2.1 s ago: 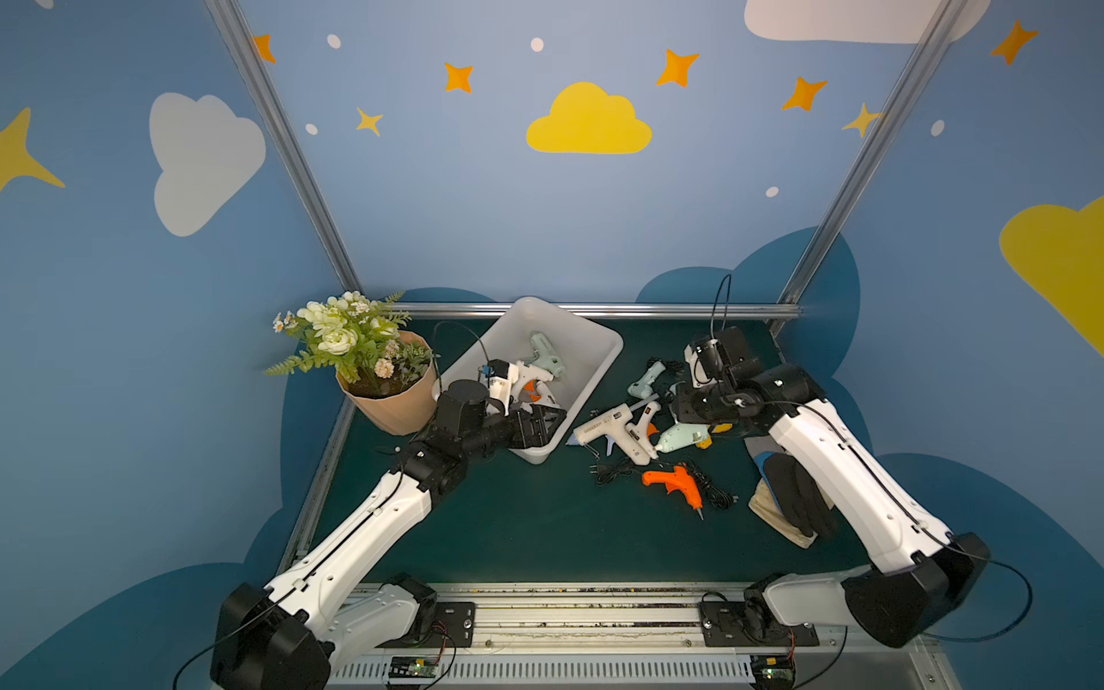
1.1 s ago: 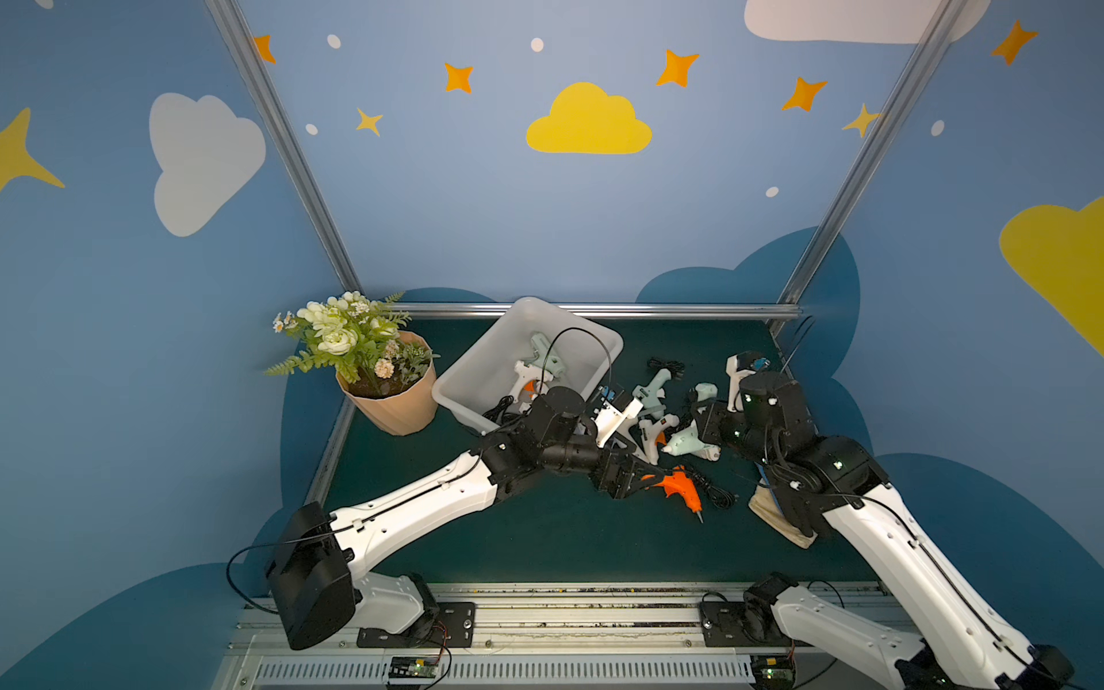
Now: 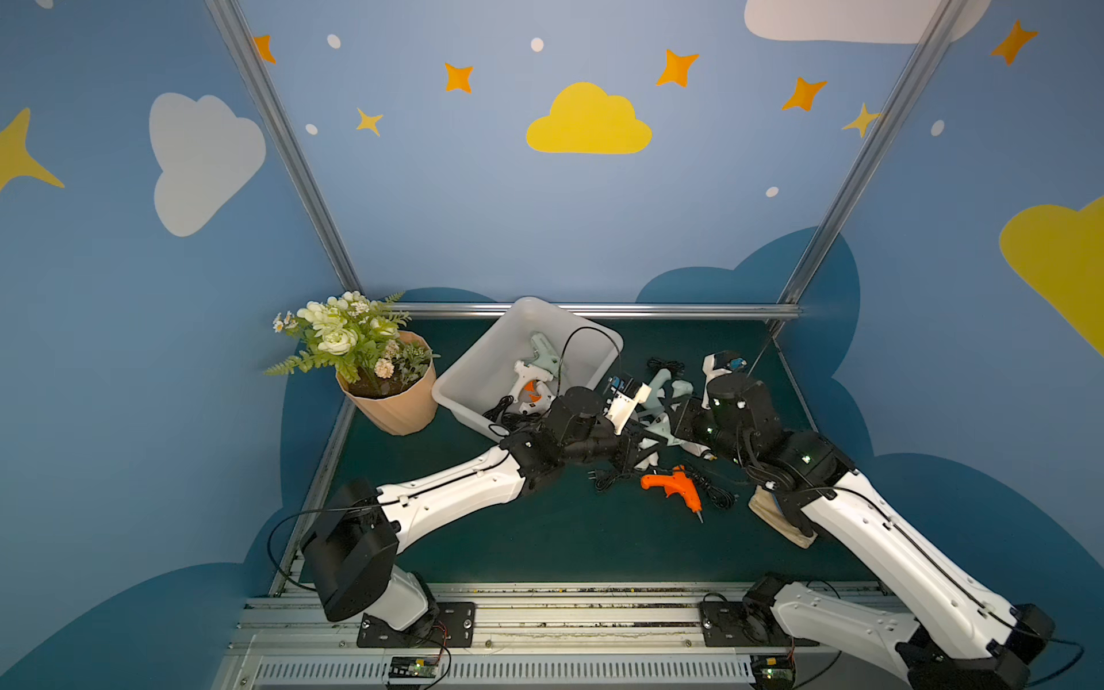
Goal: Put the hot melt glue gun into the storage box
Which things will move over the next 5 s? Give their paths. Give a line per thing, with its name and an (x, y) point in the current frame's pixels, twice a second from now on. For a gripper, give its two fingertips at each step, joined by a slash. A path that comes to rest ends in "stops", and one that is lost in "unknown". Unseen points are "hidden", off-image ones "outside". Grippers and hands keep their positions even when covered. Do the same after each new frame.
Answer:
large mint green glue gun: (666, 421) (656, 404) (652, 366) (638, 367) (632, 367) (634, 365) (640, 366) (641, 366) (635, 362) (620, 359) (600, 376)
robot's left gripper: (658, 433)/(664, 438) (642, 416)/(649, 421) (636, 368)/(642, 369) (626, 377)/(632, 377) (617, 377)/(623, 376) (617, 375)/(623, 374) (623, 375)/(629, 374) (625, 375)/(631, 374) (623, 373)/(629, 373) (606, 364)/(611, 363) (591, 395)/(597, 395)
robot's right gripper: (667, 404)/(678, 407) (669, 398)/(697, 405) (715, 399)/(754, 412) (683, 417)/(714, 423) (654, 416)/(672, 419) (651, 433)/(675, 438) (636, 420)/(666, 427) (633, 409)/(670, 422) (650, 401)/(663, 407) (661, 404)/(671, 407) (695, 369)/(704, 374)

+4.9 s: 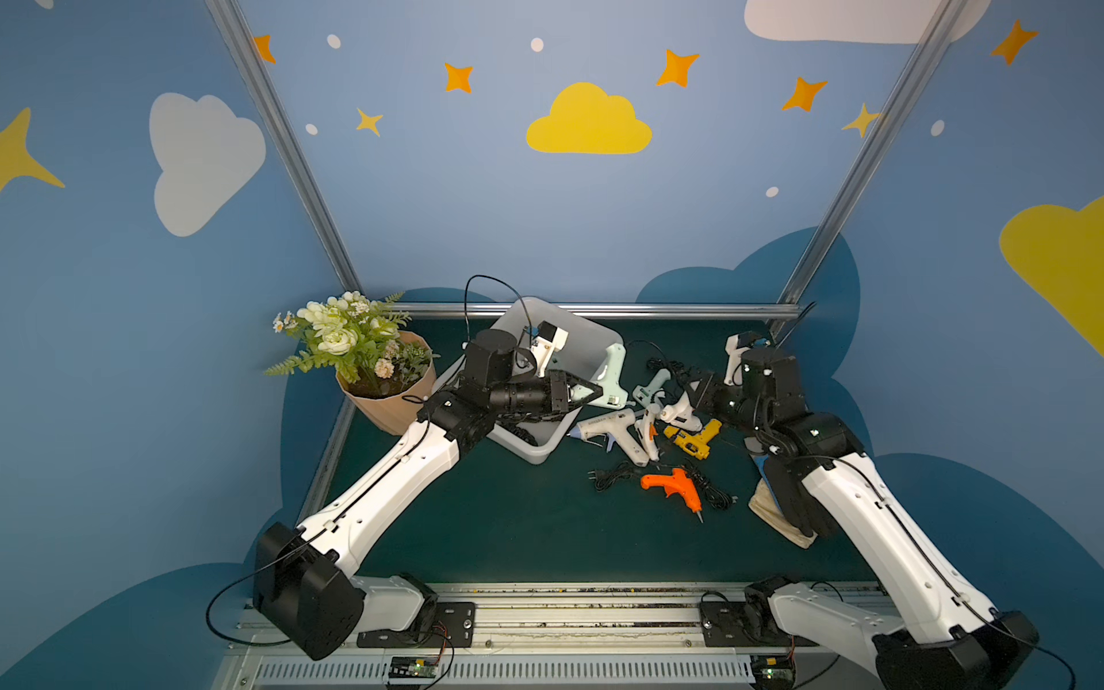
large mint green glue gun: (607, 381) (570, 356) (550, 326) (564, 283) (568, 325) (559, 366) (545, 407) (542, 417) stops
white glue gun with orange trigger: (681, 414) (690, 422) (696, 430) (700, 435) (696, 438) (692, 441) (688, 446) (677, 448) (663, 444) (654, 442) (647, 440)
robot's left gripper: (595, 393)/(601, 392) (532, 381)/(538, 379) (530, 333)/(535, 332) (550, 298)/(555, 296) (559, 326)/(565, 323) (535, 401)/(542, 398) (520, 396)/(553, 389) (537, 385)/(573, 395) (616, 434)/(636, 468) (640, 431)/(657, 456) (641, 432)/(657, 451)
robot's right gripper: (688, 380)/(698, 384) (712, 366)/(719, 372) (702, 402)/(709, 409) (709, 404)/(717, 410) (702, 407)/(710, 412) (701, 409)/(709, 415) (696, 414)/(705, 419) (685, 417)/(694, 423) (671, 412)/(679, 419) (659, 412)/(666, 418) (651, 412)/(659, 418)

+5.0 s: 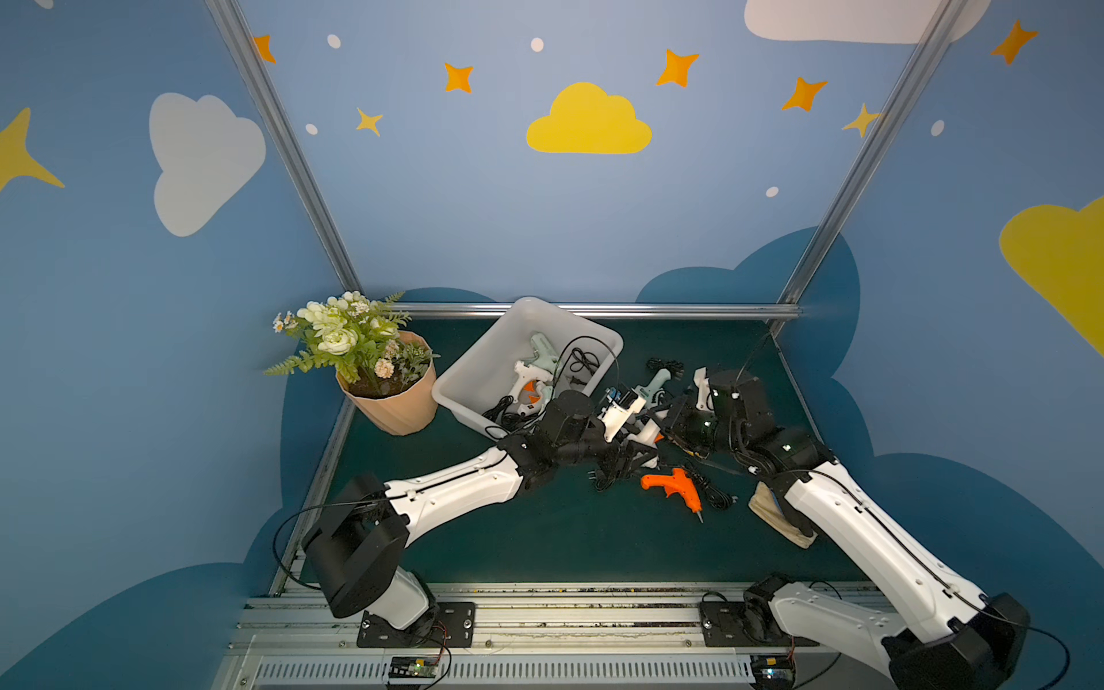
white glue gun with orange trigger: (647, 440) (645, 438) (645, 438) (638, 376) (583, 323) (521, 350) (524, 378) (526, 402) (523, 411) (514, 416) (512, 417)
robot's left gripper: (641, 432)/(657, 451) (638, 435)/(650, 447) (641, 441)/(646, 446) (634, 399)/(640, 402) (578, 342)/(584, 342) (521, 363)/(528, 361) (522, 386)/(527, 381) (525, 393)/(530, 388) (509, 400)/(523, 386) (486, 387)/(507, 371) (469, 400)/(501, 378)
robot's right gripper: (651, 412)/(659, 418) (650, 407)/(659, 413) (651, 405)/(659, 411) (675, 394)/(709, 411) (716, 412)/(754, 432) (700, 414)/(739, 433) (698, 415)/(737, 434) (699, 416)/(737, 435) (700, 416)/(738, 435) (696, 417)/(735, 437) (669, 420)/(703, 431)

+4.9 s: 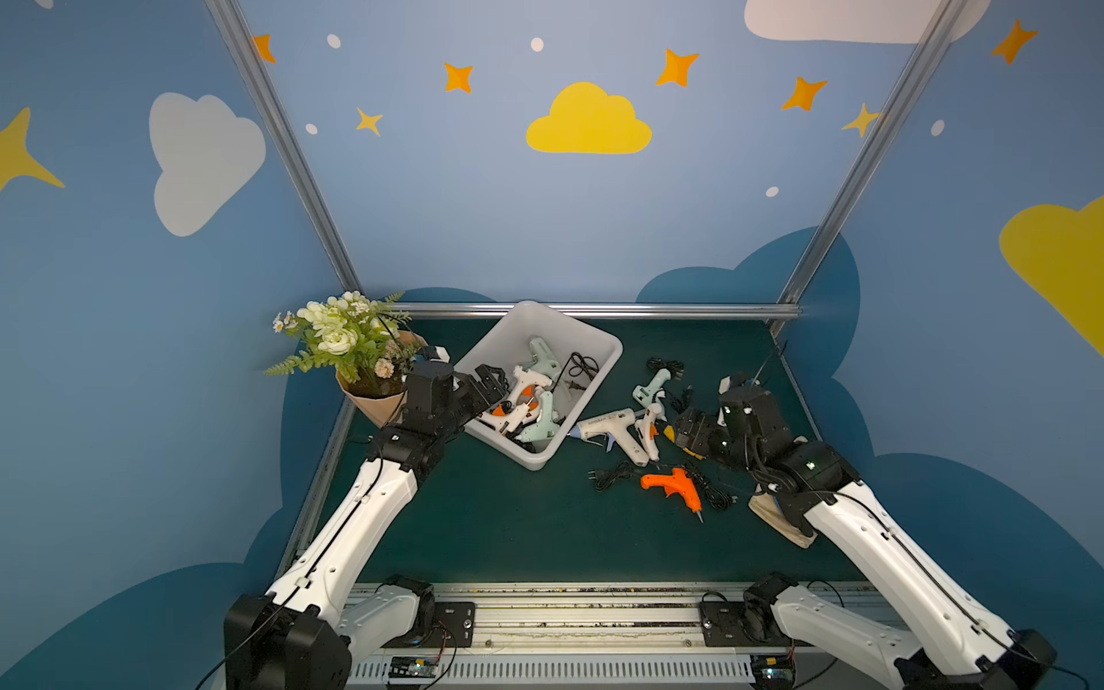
small white glue gun with orange trigger: (647, 431) (647, 431) (647, 431) (647, 431) (654, 418) (663, 401) (660, 384) (635, 368) (618, 367) (610, 367) (602, 338)
yellow glue gun: (692, 440) (692, 440) (693, 440) (693, 438) (680, 441) (661, 445) stops
robot's left gripper: (469, 396)/(501, 373) (466, 397)/(500, 382) (465, 393)/(500, 381) (467, 393)/(501, 382) (483, 393)/(517, 386) (523, 385)/(554, 388) (573, 393)/(598, 410) (599, 402)/(619, 419) (605, 390)/(618, 399) (605, 389)/(610, 391) (592, 361)/(598, 363)
robot's right gripper: (675, 421)/(709, 433) (650, 415)/(682, 419) (645, 407)/(671, 412) (636, 408)/(653, 410) (649, 404)/(656, 405) (663, 376)/(671, 376) (670, 358)/(679, 359) (654, 345)/(659, 347) (638, 347)/(641, 349) (630, 347)/(633, 350) (629, 359)/(643, 371)

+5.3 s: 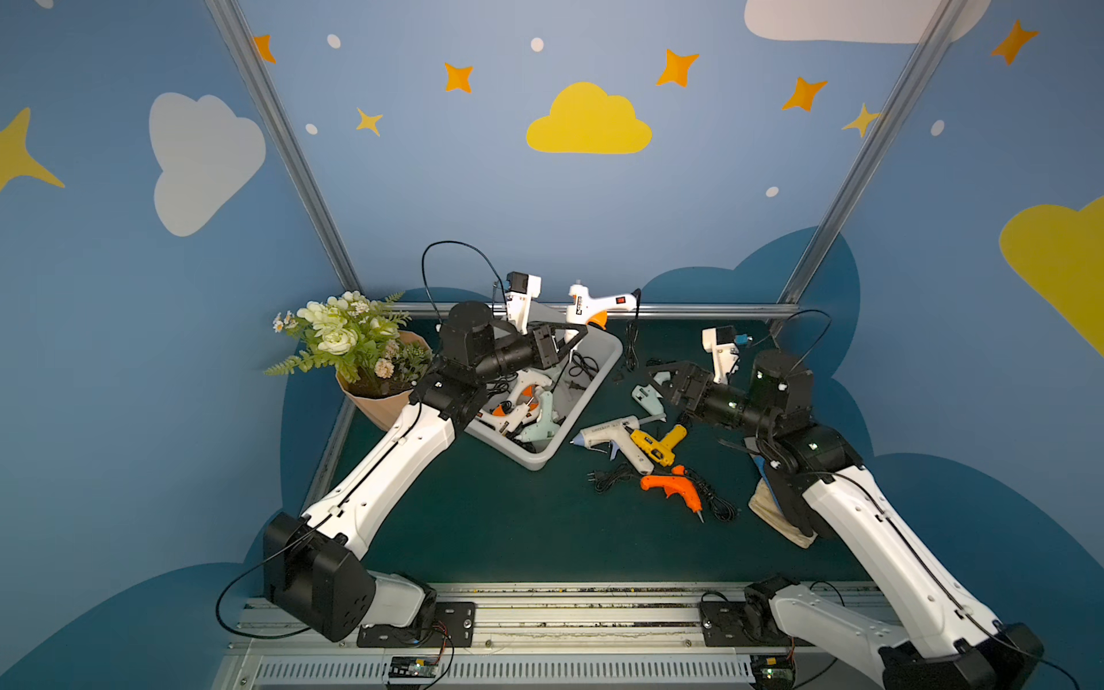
small white glue gun with orange trigger: (593, 307) (566, 298) (557, 331) (550, 346) (546, 359) stops
robot's left gripper: (576, 327)/(583, 327) (552, 317)/(559, 315) (544, 344)/(551, 342) (533, 363)/(541, 361) (523, 364)/(537, 362) (502, 363)/(538, 356) (496, 390)/(532, 379) (481, 408)/(517, 395) (470, 404)/(508, 392) stops
robot's right gripper: (645, 373)/(663, 385) (683, 390)/(711, 401) (686, 396)/(717, 408) (685, 399)/(717, 411) (680, 419)/(715, 433) (668, 441)/(696, 454) (671, 456)/(695, 469) (669, 425)/(682, 434) (665, 428)/(678, 436) (668, 441)/(684, 450) (679, 431)/(691, 436)

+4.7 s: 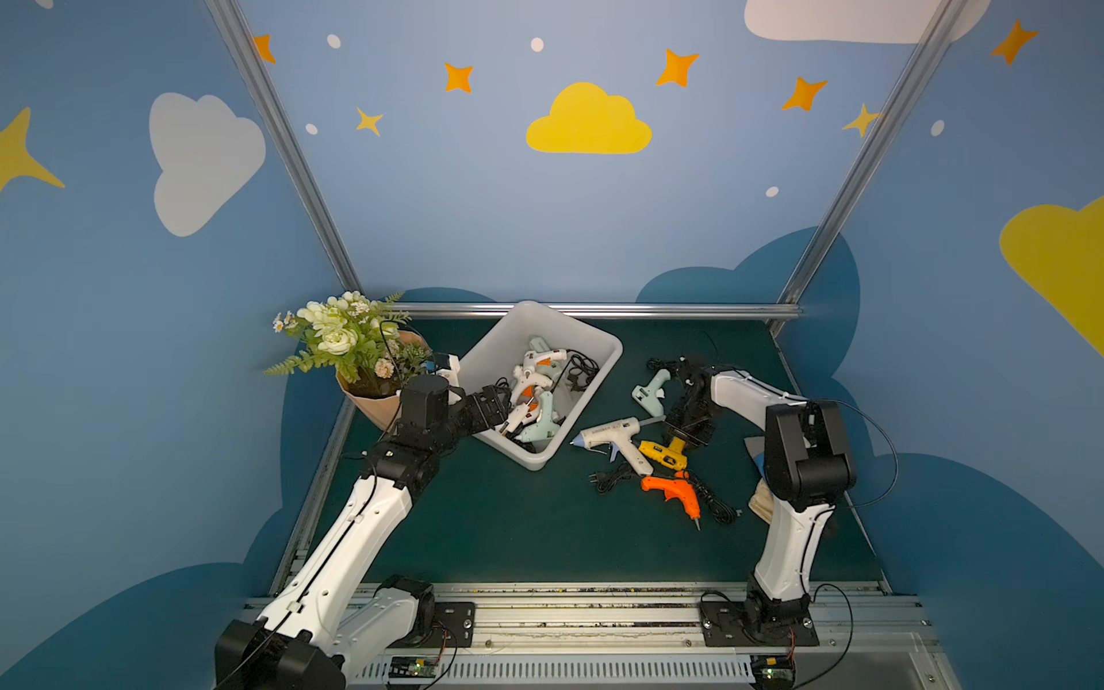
yellow glue gun: (666, 452) (674, 433) (662, 428) (658, 424) (654, 424) (642, 416) (584, 388) (531, 375) (528, 390) (530, 400) (531, 404)
robot's left gripper: (472, 403)/(509, 392) (483, 402)/(518, 392) (570, 408)/(602, 419) (623, 427)/(644, 440) (640, 433)/(649, 437) (634, 429)/(641, 431) (568, 407)/(575, 405) (529, 397)/(535, 391) (527, 409)/(533, 402) (528, 403)/(536, 391) (515, 400)/(538, 375)
robot's right gripper: (672, 440)/(683, 446) (679, 413)/(691, 419) (661, 402)/(675, 405) (654, 399)/(667, 401) (650, 399)/(663, 401) (647, 394)/(672, 398) (661, 395)/(701, 402) (664, 399)/(706, 408) (664, 400)/(706, 409) (668, 400)/(711, 409) (676, 402)/(719, 414)

